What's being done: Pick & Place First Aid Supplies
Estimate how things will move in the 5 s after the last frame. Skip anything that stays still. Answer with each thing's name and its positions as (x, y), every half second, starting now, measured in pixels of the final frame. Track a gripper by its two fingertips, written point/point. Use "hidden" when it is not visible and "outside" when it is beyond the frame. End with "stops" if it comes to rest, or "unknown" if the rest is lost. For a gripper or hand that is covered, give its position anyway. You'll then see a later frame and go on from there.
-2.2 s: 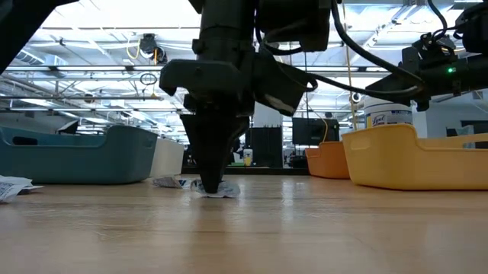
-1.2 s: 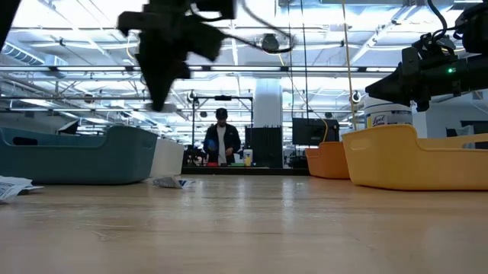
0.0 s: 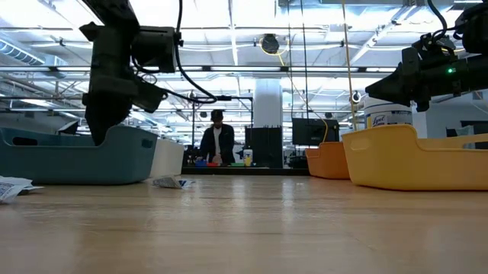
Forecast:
white and blue packet: (172, 183) (172, 183) (172, 183) (172, 183) (172, 183) (172, 183) (163, 180) (172, 153) (151, 114) (111, 120) (76, 135)
robot's left gripper: (103, 157)/(103, 157) (95, 153)/(101, 151) (101, 127)/(90, 120) (162, 108)/(151, 99) (170, 131)/(156, 124) (177, 166)/(163, 170) (168, 180)/(160, 182) (172, 154)/(171, 154) (158, 108)/(158, 108) (100, 117)/(100, 117) (72, 147)/(72, 147)

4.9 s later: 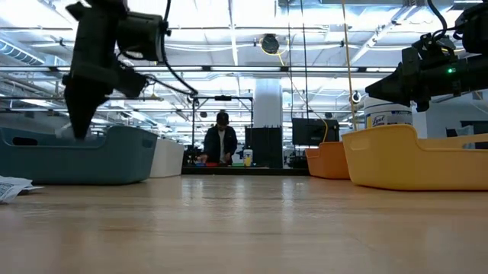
white printed packet: hidden hidden hidden hidden hidden hidden hidden hidden hidden (22, 114) (39, 126)
robot's left gripper: (75, 137)/(75, 137) (64, 159)/(66, 159) (57, 131)/(80, 132) (3, 86)/(59, 88) outside outside outside outside outside (22, 114)/(22, 114) (35, 133)/(35, 133)

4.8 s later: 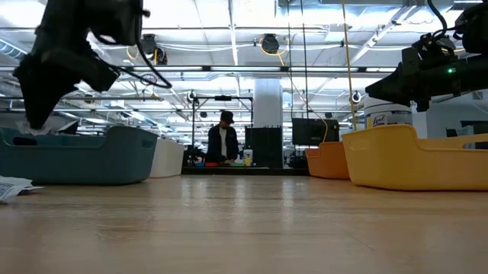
white packet with black print: (6, 189) (6, 189) (6, 189) (6, 189) (6, 189) (6, 189) (6, 189) (6, 188) (4, 187) (21, 169) (44, 147)
robot's left gripper: (30, 127)/(30, 127) (31, 153)/(31, 153) (30, 158)/(37, 160) (50, 135)/(63, 131) (15, 111)/(30, 102) outside/(24, 129) outside/(7, 166) outside outside outside (31, 91)/(31, 91)

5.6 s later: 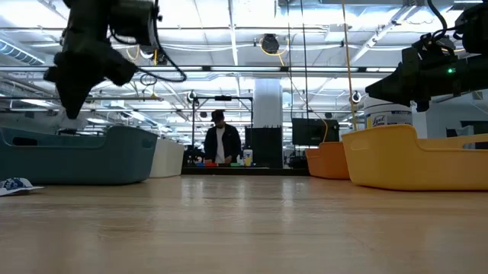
white and blue packet: (15, 186) (15, 186) (15, 186) (15, 186) (15, 186) (15, 186) (15, 186) (14, 186) (14, 166) (26, 125) (84, 121)
robot's left gripper: (66, 117)/(66, 117) (55, 159)/(55, 159) (60, 154)/(71, 154) (68, 130)/(89, 125) (7, 125)/(32, 122) outside/(20, 138) (1, 180)/(19, 187) (16, 192)/(26, 195) (12, 172)/(13, 172) (12, 126)/(12, 126) (89, 125)/(90, 125)

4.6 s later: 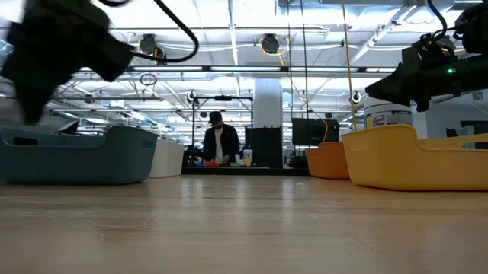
white and blue packet: (28, 117) (98, 123) hidden hidden hidden hidden hidden hidden hidden hidden hidden
robot's left gripper: (30, 123)/(30, 123) (96, 128)/(97, 128) (91, 152)/(91, 152) (86, 165)/(89, 165) (67, 156)/(84, 152) (38, 145)/(62, 143) (30, 129)/(63, 125) outside outside outside outside

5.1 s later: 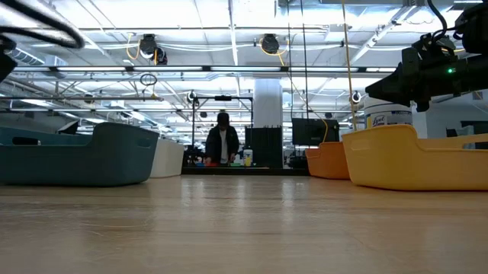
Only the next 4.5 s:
white and tan packet: hidden hidden hidden hidden (29, 105) (87, 120) (86, 142) hidden hidden hidden
robot's left gripper: outside outside outside outside (27, 101)/(27, 101) (97, 108)/(97, 108) (77, 156)/(77, 156) (85, 148)/(82, 149) (61, 127)/(68, 126) outside

